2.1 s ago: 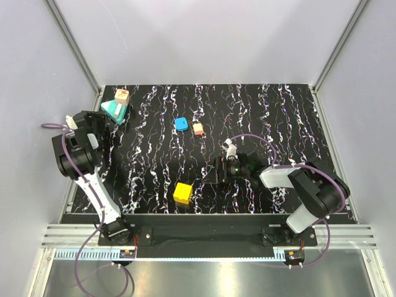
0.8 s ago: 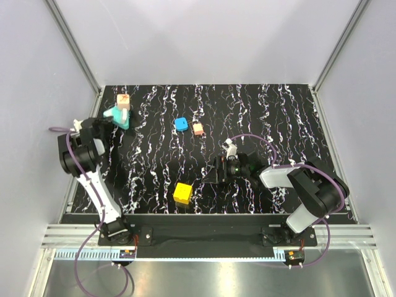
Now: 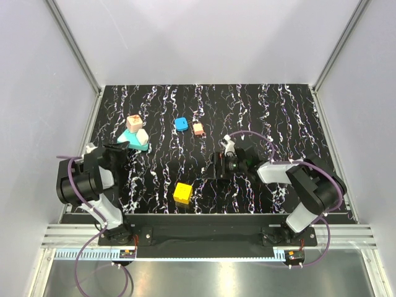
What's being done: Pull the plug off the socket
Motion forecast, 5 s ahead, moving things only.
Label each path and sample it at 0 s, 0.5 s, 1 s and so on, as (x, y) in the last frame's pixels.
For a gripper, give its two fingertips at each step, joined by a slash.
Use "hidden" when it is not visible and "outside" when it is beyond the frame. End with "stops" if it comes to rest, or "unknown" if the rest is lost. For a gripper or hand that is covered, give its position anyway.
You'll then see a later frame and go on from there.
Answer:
teal triangular socket: (132, 140) (135, 145) (135, 145) (135, 145) (135, 145) (135, 145) (136, 145) stops
white square plug: (142, 137) (144, 142) (144, 142) (144, 142) (144, 142) (144, 142) (145, 142) (147, 143) (148, 144) (148, 144) (153, 124)
peach patterned cube plug: (134, 123) (137, 128) (137, 128) (137, 128) (137, 128) (137, 128) (137, 128) (138, 128) (141, 129) stops
robot's left gripper: (129, 147)/(129, 143) (132, 154)/(132, 147) stops
robot's right gripper: (202, 176)/(214, 177) (194, 155)/(207, 155) (168, 137)/(183, 137) (148, 140)/(163, 136) (142, 145)/(153, 140) (140, 143)/(148, 140) (142, 141)/(145, 139) (144, 141)/(147, 140) (146, 141)/(149, 140) (147, 141)/(150, 140) (148, 117)/(151, 117)

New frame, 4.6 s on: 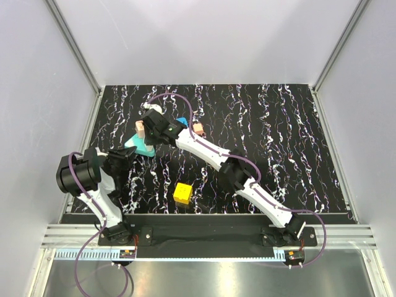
white square plug: (148, 144) (155, 116) (189, 115) (215, 121) (218, 122) (218, 125) stops
robot's right gripper: (147, 140)/(150, 140) (149, 107)/(152, 106) (189, 109)/(192, 109) (220, 116)/(222, 117) (216, 122)/(218, 123) (215, 123)/(218, 125) (217, 119)/(231, 125) (204, 122)/(222, 123) (155, 127)/(173, 124) (142, 129)/(160, 125) (144, 143)/(161, 137)

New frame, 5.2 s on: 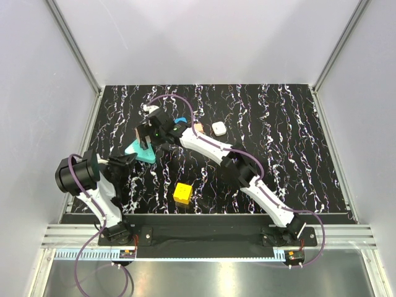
peach patterned cube plug: (143, 135) (144, 136) (144, 136) (144, 136) (144, 136) (144, 136) (145, 136) (145, 135) (147, 133) (148, 132) (150, 131)
robot's right gripper: (142, 145)/(159, 139) (136, 136)/(154, 130) (138, 140)/(154, 134) (137, 140)/(152, 134) (139, 140)/(151, 135) (139, 140)/(151, 135) (140, 140)/(153, 135) (141, 136)/(154, 132) (142, 135)/(155, 132) (144, 133)/(158, 131) (146, 132)/(159, 130)

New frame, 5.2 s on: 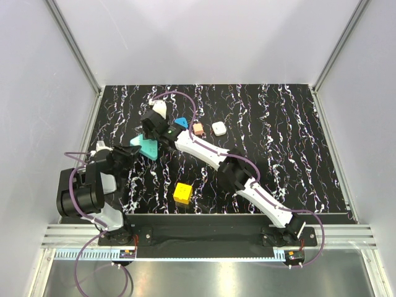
peach patterned cube plug: (150, 131) (152, 132) (150, 134) (152, 135) (157, 131) (153, 109) (164, 109) (207, 112) (243, 115) (241, 120) (242, 126)
robot's left gripper: (139, 151)/(140, 147) (140, 153)/(141, 149) (142, 154)/(144, 147) (144, 154)/(145, 150) (149, 150)/(151, 146) (140, 151)/(142, 147) (139, 155)/(142, 147) (134, 155)/(142, 141) (122, 160)/(134, 146) (138, 159)/(152, 149) (150, 164)/(164, 159)
robot's right gripper: (147, 131)/(160, 130) (147, 135)/(161, 133) (144, 137)/(157, 135) (143, 139)/(156, 139) (152, 133)/(165, 135) (142, 100)/(157, 101) (164, 115)/(178, 114) (233, 103)/(244, 108) (237, 115)/(245, 122) (235, 119)/(243, 125) (236, 121)/(248, 130)

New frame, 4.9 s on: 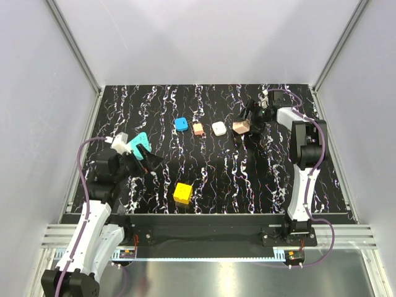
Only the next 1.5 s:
peach patterned cube plug: (241, 126) (249, 127) (251, 131) (251, 130)
robot's left gripper: (149, 164)/(163, 158) (155, 167)/(168, 163) (159, 170)/(171, 167) (170, 176)/(175, 176)
robot's right gripper: (235, 121)/(247, 130) (251, 118)/(268, 124) (236, 123)/(255, 127) (222, 184)/(237, 189)

